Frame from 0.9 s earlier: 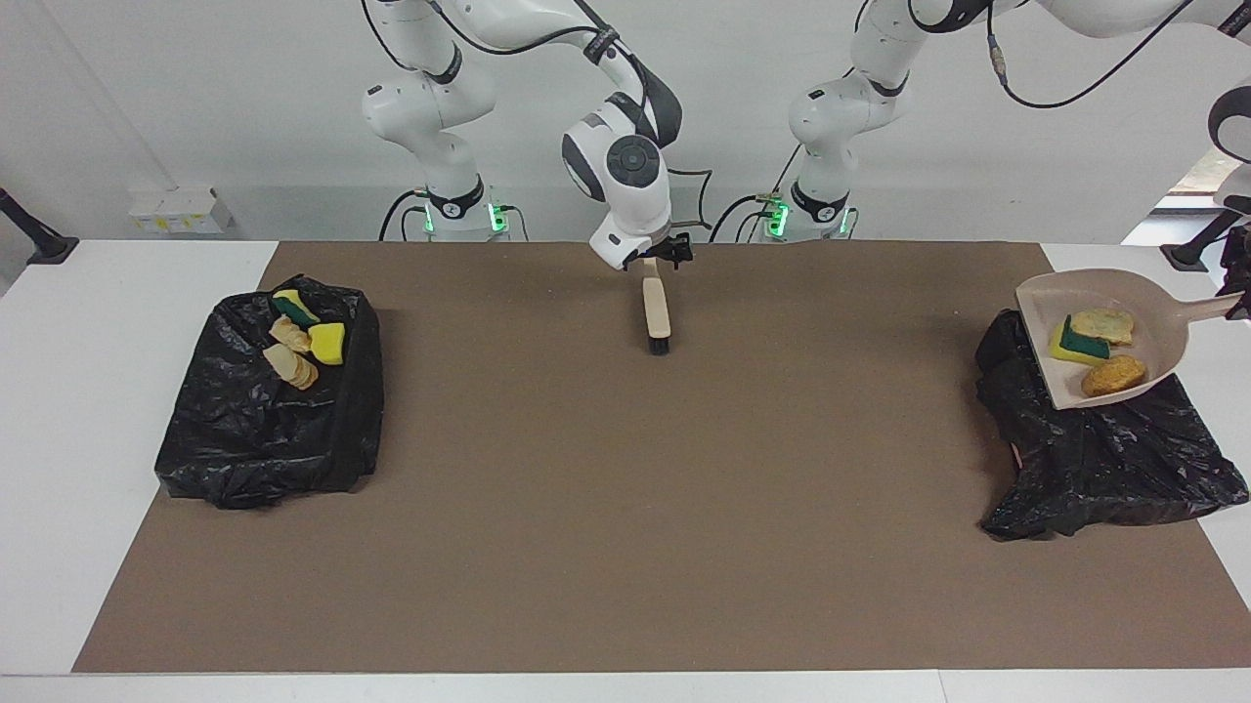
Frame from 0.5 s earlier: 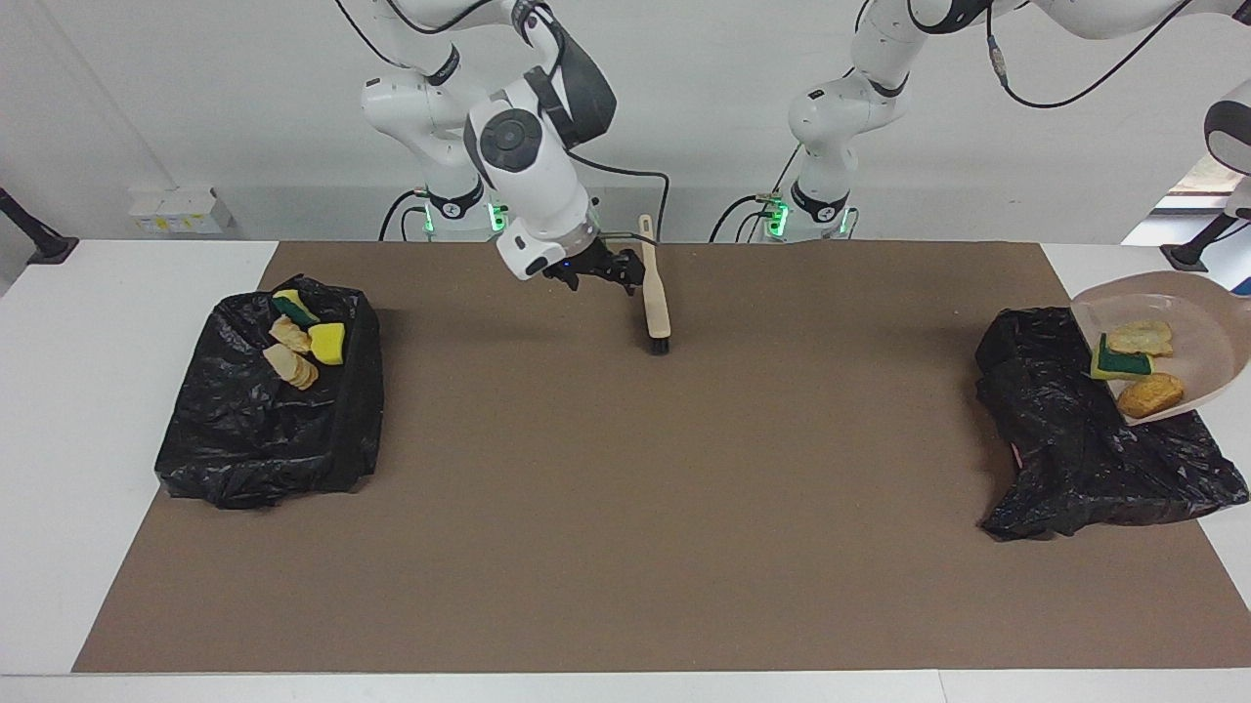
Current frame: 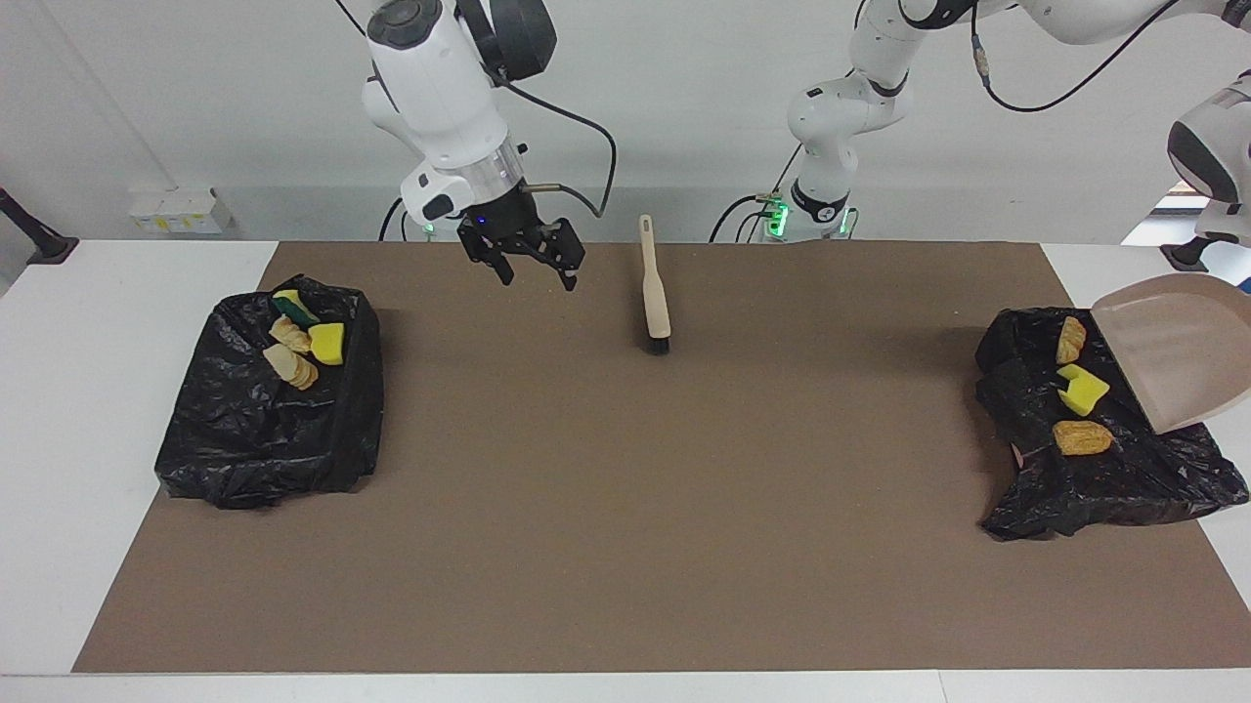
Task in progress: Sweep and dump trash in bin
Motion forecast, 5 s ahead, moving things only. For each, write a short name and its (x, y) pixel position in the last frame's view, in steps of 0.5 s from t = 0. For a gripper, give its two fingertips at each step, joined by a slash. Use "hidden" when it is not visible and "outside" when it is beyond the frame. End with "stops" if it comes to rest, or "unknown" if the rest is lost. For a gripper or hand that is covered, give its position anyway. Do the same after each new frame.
beige dustpan: (1181, 348) (1181, 339) (1109, 365) (1029, 400) (936, 409) (824, 412) (719, 437) (669, 459) stops
pale bread piece: (1071, 340) (1101, 357) hidden (1101, 357) stops
robot's left gripper: outside outside (1193, 274)/(1214, 287) (1059, 301)/(1083, 308) (926, 311)/(948, 313) (793, 308)/(813, 308) (677, 358)/(695, 358) (651, 377)/(670, 377) (652, 372)/(706, 371) (751, 382)/(809, 380) (880, 366)/(940, 367)
robot's right gripper: (510, 280)/(567, 285) (445, 255)/(511, 262) (350, 236)/(425, 241) (350, 242)/(424, 246) (337, 241)/(412, 246) (327, 236)/(400, 241) stops

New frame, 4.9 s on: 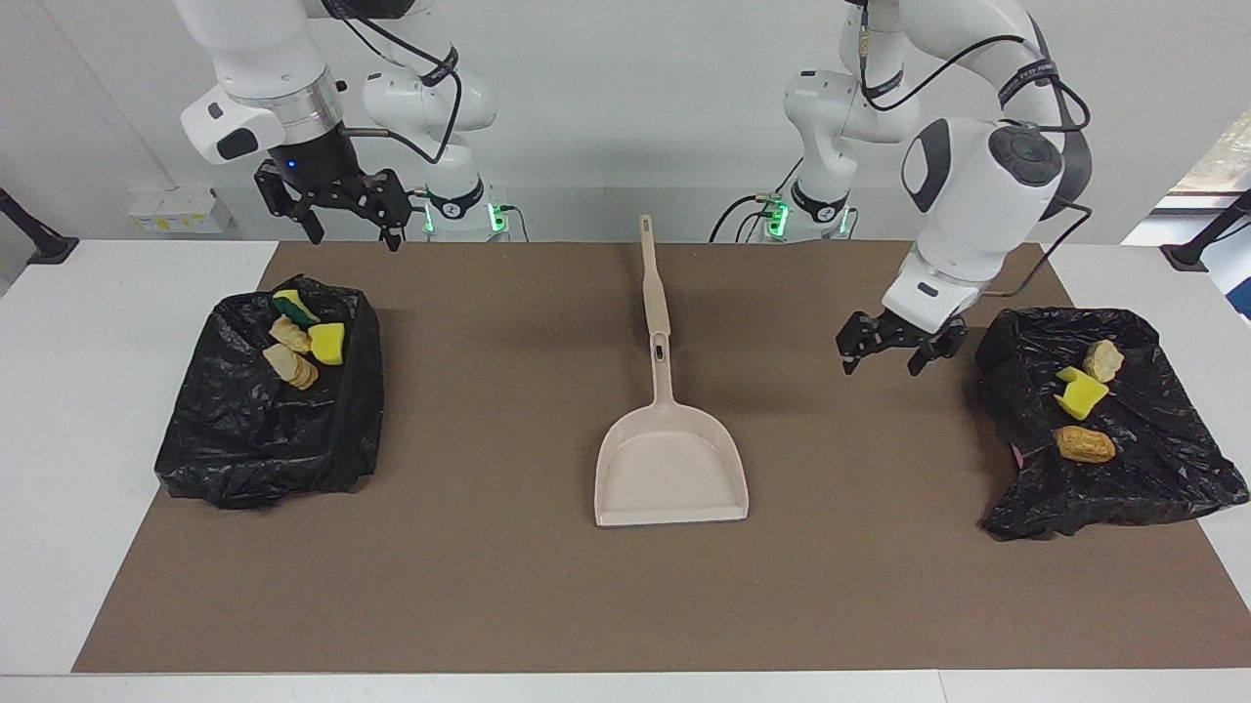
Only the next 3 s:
robot's left gripper: (852, 369)/(912, 370) (950, 346)/(1012, 347) (974, 301)/(1038, 304) (1000, 291)/(1063, 293) (1000, 277)/(1065, 281) (972, 278)/(1038, 284) (958, 271)/(1028, 278)

